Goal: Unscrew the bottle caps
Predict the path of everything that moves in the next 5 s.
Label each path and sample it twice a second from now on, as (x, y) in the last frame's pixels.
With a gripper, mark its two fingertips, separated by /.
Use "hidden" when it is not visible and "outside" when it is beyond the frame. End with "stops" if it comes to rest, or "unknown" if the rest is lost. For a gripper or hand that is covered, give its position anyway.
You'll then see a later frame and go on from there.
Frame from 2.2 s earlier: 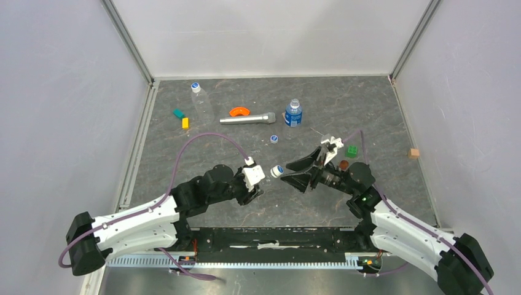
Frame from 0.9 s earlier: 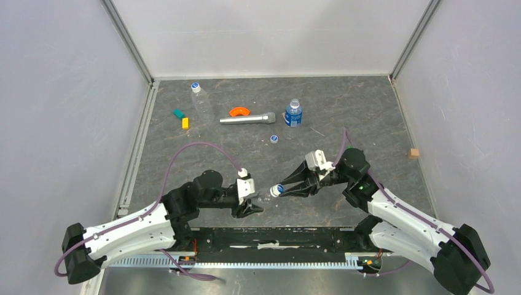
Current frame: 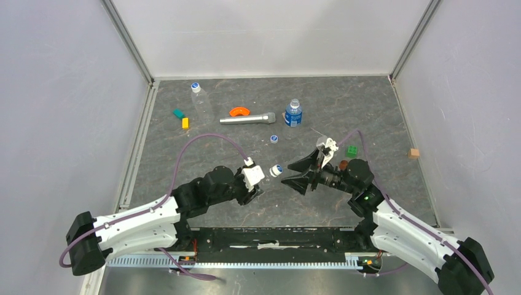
clear plastic bottle: (254, 185) (253, 184) (253, 185) (252, 190) (252, 197) (252, 201) (253, 200) (254, 198) (256, 195) (248, 183) (244, 176)
white and blue bottle cap: (276, 170) (274, 170) (274, 171) (275, 177) (276, 186) (277, 190) (278, 189) (282, 183) (289, 170) (303, 157) (309, 154)
robot's left gripper: (258, 181)/(263, 190) (256, 180)/(261, 189) (256, 180)/(261, 190) (259, 190)/(262, 200) (262, 200)/(263, 211) (261, 200)/(262, 210) (262, 197)/(264, 208) (262, 195)/(264, 206) (263, 192)/(265, 202) (252, 173)/(258, 183) (246, 170)/(253, 180)
robot's right gripper: (282, 179)/(287, 166) (277, 171)/(283, 164) (275, 170)/(276, 167) (275, 179)/(275, 174) (279, 191)/(278, 185) (280, 191)/(278, 184) (280, 189)/(279, 182) (283, 186)/(282, 179) (288, 173)/(289, 166) (304, 149)/(308, 146) (309, 155)/(314, 153)

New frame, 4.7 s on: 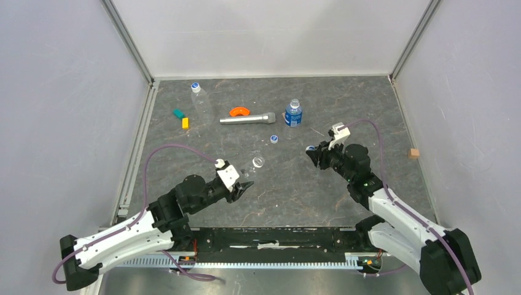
clear plastic bottle: (244, 177) (243, 176) (243, 176) (245, 177) (245, 177) (244, 177) (253, 180) (257, 183) (257, 183) (257, 183) (280, 163)
white and blue bottle cap: (310, 150) (309, 155) hidden hidden hidden (304, 140) stops
robot's left gripper: (247, 171)/(253, 181) (247, 171)/(253, 180) (246, 170)/(252, 179) (247, 171)/(254, 180) (247, 170)/(253, 179) (247, 171)/(254, 180) (258, 178)/(263, 187) (263, 181)/(268, 190) (264, 181)/(269, 190) (261, 176)/(270, 193) (251, 166)/(266, 187)
robot's right gripper: (308, 150)/(313, 148) (307, 145)/(312, 144) (304, 143)/(308, 143) (303, 138)/(310, 138) (304, 142)/(313, 142) (304, 149)/(311, 148) (289, 161)/(294, 149) (277, 169)/(281, 158) (271, 170)/(273, 161) (270, 169)/(271, 164) (287, 150)/(292, 146)

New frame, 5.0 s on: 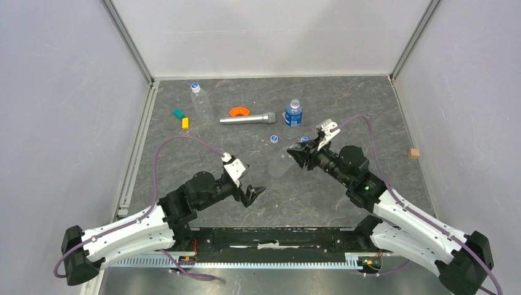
clear plastic bottle: (282, 161) (311, 144) (313, 128) (311, 123) stops
robot's left gripper: (250, 166)/(265, 186) (243, 165)/(260, 183) (241, 167)/(258, 184) (239, 167)/(256, 185) (240, 168)/(256, 186) (240, 168)/(256, 186) (231, 163)/(251, 177) (206, 105)/(231, 109) (190, 101)/(213, 98) (185, 95)/(206, 90) (195, 91)/(208, 89)
robot's right gripper: (290, 147)/(295, 143) (322, 122)/(329, 120) (317, 106)/(324, 105) (310, 104)/(317, 103) (310, 104)/(318, 103) (308, 105)/(321, 102) (314, 101)/(332, 97) (321, 134)/(338, 129) (316, 154)/(331, 150) (315, 156)/(330, 152) (314, 158)/(329, 154)

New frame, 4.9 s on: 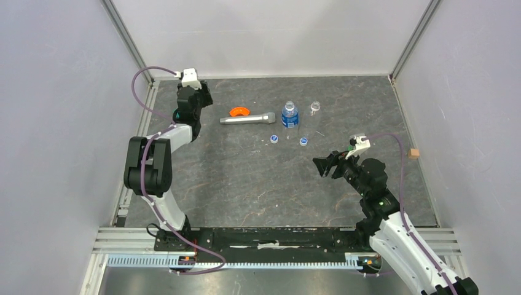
clear plastic bottle: (202, 107) (204, 109) (231, 137) (261, 168) (270, 175) (273, 177) (275, 170) (276, 166) (276, 165) (276, 165) (269, 170)
white and blue bottle cap: hidden (193, 90) (217, 112) (247, 137) (257, 144) (260, 147) (270, 138) (272, 134) (271, 133) (273, 134) (274, 141)
robot's left gripper: (195, 91)/(208, 89) (192, 95)/(206, 94) (215, 111)/(226, 113) (263, 146)/(266, 153) (272, 151)/(273, 159) (275, 153)/(276, 162) (268, 155)/(272, 167) (274, 155)/(279, 167) (279, 159)/(284, 168) (282, 160)/(284, 166) (271, 164)/(278, 171)
robot's right gripper: (314, 158)/(329, 154) (311, 160)/(325, 155) (301, 168)/(311, 158) (288, 182)/(293, 170) (279, 192)/(280, 177) (275, 195)/(275, 186) (276, 190)/(276, 183) (273, 185)/(274, 178) (273, 185)/(273, 179) (272, 186)/(273, 178) (275, 189)/(279, 178)

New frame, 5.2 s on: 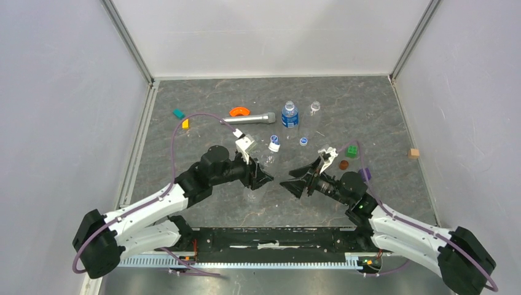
clear plastic bottle: (262, 174) (260, 188) (261, 191) (262, 191) (262, 191) (261, 191) (257, 191) (256, 193) (256, 194) (256, 199) (257, 205)
white and blue bottle cap: (274, 147) (283, 168) (285, 172) (286, 172) (286, 173) (285, 174) (282, 180) (283, 185) (283, 188) (283, 194) (285, 202)
robot's left gripper: (265, 168)/(273, 177) (267, 186)/(273, 198) (265, 185)/(272, 200) (265, 185)/(272, 199) (267, 184)/(275, 199) (269, 188)/(273, 196) (259, 186)/(263, 196) (259, 188)/(263, 198) (259, 190)/(262, 200) (262, 199)/(264, 209) (263, 206)/(264, 216)
robot's right gripper: (280, 181)/(289, 172) (280, 171)/(289, 163) (281, 171)/(283, 168) (282, 174)/(284, 171) (282, 173)/(284, 171) (281, 175)/(286, 170) (289, 176)/(294, 170) (283, 187)/(285, 183) (283, 187)/(284, 184) (284, 195)/(284, 189) (286, 204)/(285, 196)

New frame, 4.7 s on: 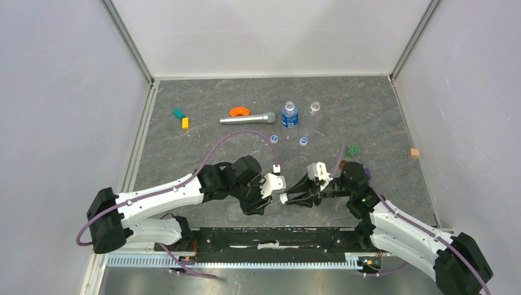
clear plastic bottle: (256, 203) (257, 207) (259, 202) (259, 195) (259, 192) (258, 193) (257, 195) (257, 195) (259, 194) (260, 196) (261, 198)
white and blue bottle cap: (284, 198) (286, 205) (287, 197) (286, 186) (285, 182) (285, 181) (284, 180) (285, 180) (286, 181) (288, 185) (290, 189)
robot's left gripper: (262, 203)/(263, 213) (264, 209)/(264, 219) (264, 202)/(266, 212) (263, 187)/(266, 197) (263, 186)/(267, 196) (262, 185)/(267, 198) (257, 186)/(263, 201) (258, 187)/(263, 200) (256, 186)/(261, 198) (256, 186)/(261, 199) (258, 189)/(262, 202)
robot's right gripper: (285, 200)/(284, 193) (287, 208)/(285, 200) (288, 201)/(288, 188) (288, 186)/(292, 174) (281, 185)/(284, 179) (281, 183)/(283, 180) (281, 183)/(283, 179) (282, 184)/(285, 178) (287, 182)/(289, 177) (286, 181)/(288, 178) (288, 185)/(288, 182)

